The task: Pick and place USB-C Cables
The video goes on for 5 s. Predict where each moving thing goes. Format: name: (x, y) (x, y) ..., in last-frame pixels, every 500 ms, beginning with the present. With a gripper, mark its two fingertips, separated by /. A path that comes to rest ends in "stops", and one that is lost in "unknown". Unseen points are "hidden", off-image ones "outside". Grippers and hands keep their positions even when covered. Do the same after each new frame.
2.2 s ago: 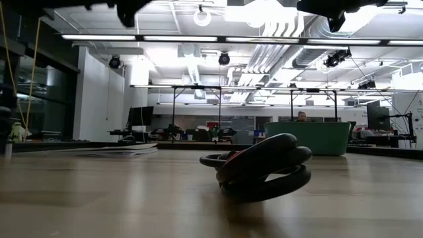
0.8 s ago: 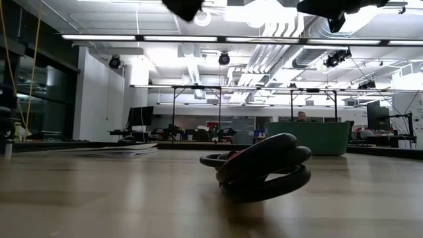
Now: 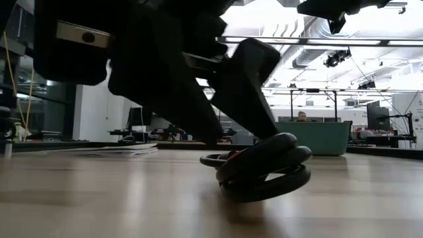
coiled black cable with red strap: (258, 167) (258, 167) (275, 174) (290, 186) (294, 185) (293, 182) (255, 113) (197, 13) (173, 7) (159, 4) (161, 4)
robot's left gripper: (299, 135)/(278, 143) (296, 144)/(271, 156) (307, 171)/(278, 190) (305, 176)/(279, 195) (302, 179)/(278, 195) (293, 178)/(291, 179) (254, 153)/(252, 153) outside outside outside outside

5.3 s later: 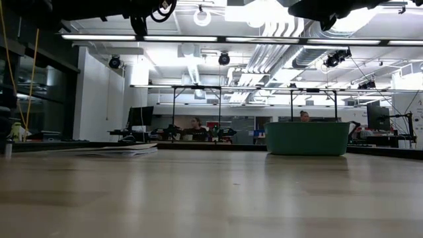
coiled black cable with red strap: (162, 5) (162, 5) (163, 5) (174, 7) (214, 12) (234, 10) (240, 13) (248, 21) (275, 36) (302, 40) (303, 45)
robot's left gripper: outside outside outside outside (224, 9)/(224, 8) (245, 4)/(246, 3) (248, 10)/(249, 9) (246, 14)/(249, 7) (209, 16)/(212, 4) (174, 7)/outside (174, 6)/outside
robot's right gripper: (288, 12)/(288, 12) (288, 13)/(288, 13) (288, 11)/(287, 21) outside/(268, 8) outside/(242, 4) outside/(241, 2) outside outside (284, 23)/(284, 26) (308, 23)/(308, 26) (294, 27)/(294, 29)

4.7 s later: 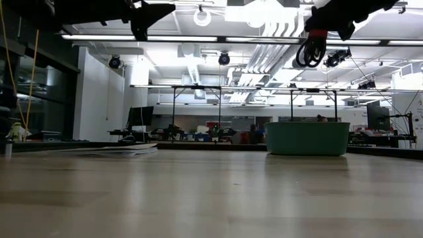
coiled black cable with red strap: (315, 42) (293, 48) (307, 95) (316, 122) hidden hidden hidden hidden hidden hidden hidden
robot's right gripper: (306, 26)/(306, 28) (283, 34)/(284, 35) (293, 90)/(294, 89) (306, 124)/(306, 123) (307, 136)/(308, 136) (304, 137)/(307, 135) (303, 138)/(309, 134) (311, 123)/(316, 119) (286, 57)/(288, 67) (283, 22)/(280, 36) (283, 16)/(279, 31)

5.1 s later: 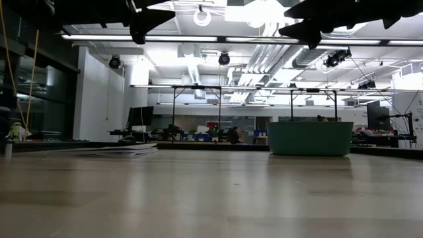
robot's left gripper: (173, 13)/(175, 1) (174, 11)/outside (174, 11)/outside (174, 11)/outside (174, 13)/(175, 1) (173, 10)/(173, 10) (165, 17)/(165, 17) (126, 35)/(126, 35) (118, 56)/(118, 56) (109, 49)/(109, 49) (107, 48)/(107, 48)
robot's right gripper: (283, 17)/(279, 32) (284, 17)/(279, 32) (283, 25)/(281, 30) (283, 31)/(283, 31) (283, 31)/(283, 31) (284, 32)/(284, 32) (284, 32)/(284, 32) (284, 32)/(284, 32) (284, 34)/(284, 34) (285, 35)/(285, 35) (285, 37)/(285, 37)

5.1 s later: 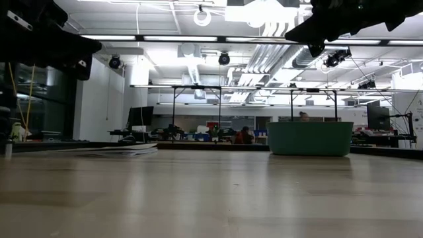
robot's right gripper: (285, 38)/(285, 38) (285, 38)/(285, 38) (286, 35)/(286, 35) (317, 15)/(317, 15) (342, 16)/(342, 16) (340, 24)/(340, 24) (340, 36)/(340, 36) (344, 38)/(344, 38) (345, 51)/(345, 51) stops

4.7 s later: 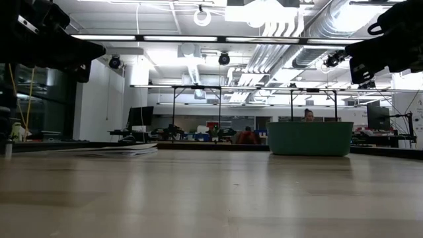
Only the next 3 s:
robot's left gripper: (111, 53)/(111, 53) (111, 53)/(111, 53) (111, 53)/(111, 53) (97, 40)/(97, 40) stops

